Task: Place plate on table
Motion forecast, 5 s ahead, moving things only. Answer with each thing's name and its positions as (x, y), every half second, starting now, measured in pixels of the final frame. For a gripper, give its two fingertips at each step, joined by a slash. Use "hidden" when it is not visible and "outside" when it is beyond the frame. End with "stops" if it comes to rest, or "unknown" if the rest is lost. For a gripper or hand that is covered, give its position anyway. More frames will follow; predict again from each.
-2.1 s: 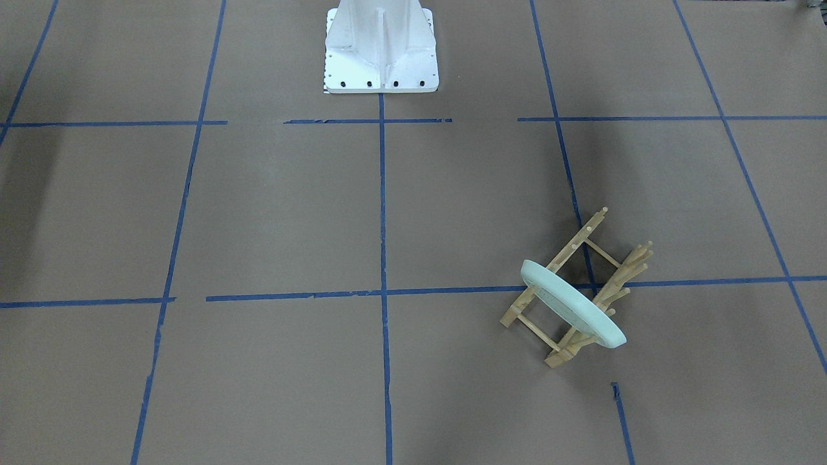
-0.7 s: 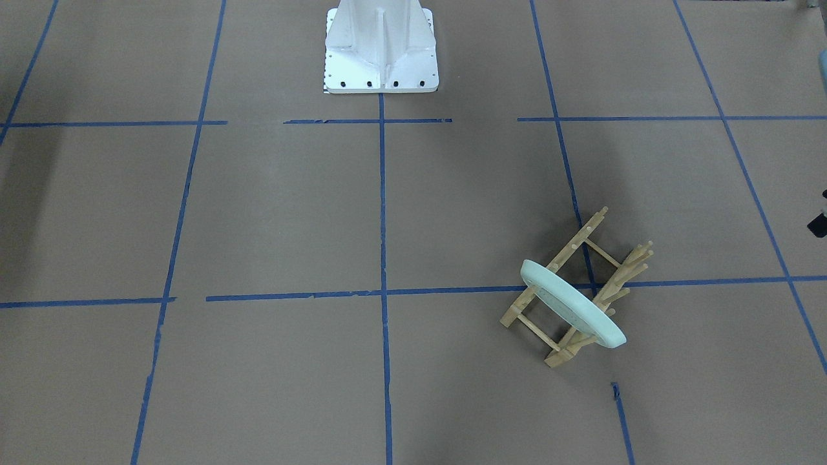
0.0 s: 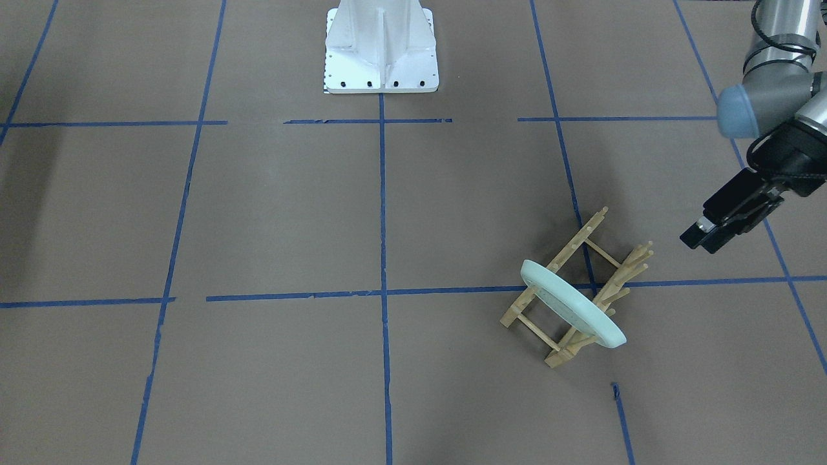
light green plate: (574, 304) (574, 304) (574, 304) (574, 304) (574, 302) (574, 300) (580, 291) (602, 287) (590, 264) (554, 226) (518, 188)
robot's left gripper: (710, 249)/(689, 242) (615, 259)/(604, 256) (578, 280)/(566, 281) (569, 292)/(559, 294) (565, 297)/(561, 298) (565, 292)/(565, 292) (576, 276)/(576, 275) (606, 270)/(606, 270) (620, 260)/(620, 260) (583, 221)/(582, 220) (490, 167)/(489, 167)

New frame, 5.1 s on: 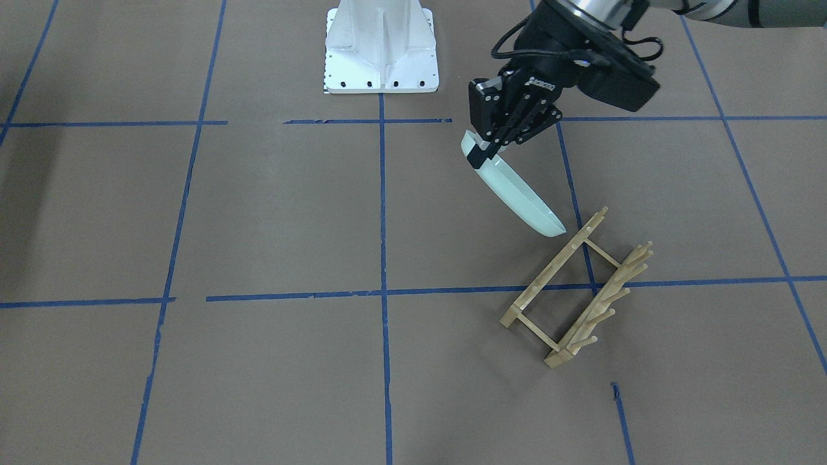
light green plate: (513, 183) (500, 192) (487, 201) (477, 208) stops
robot's left gripper: (478, 165)/(477, 164) (445, 173)/(443, 173) (440, 193)/(439, 193) (437, 186)/(435, 186) (439, 183)/(427, 179) (441, 170)/(402, 158) (504, 174)/(448, 160) (714, 196)/(646, 183) outside/(824, 169) outside outside

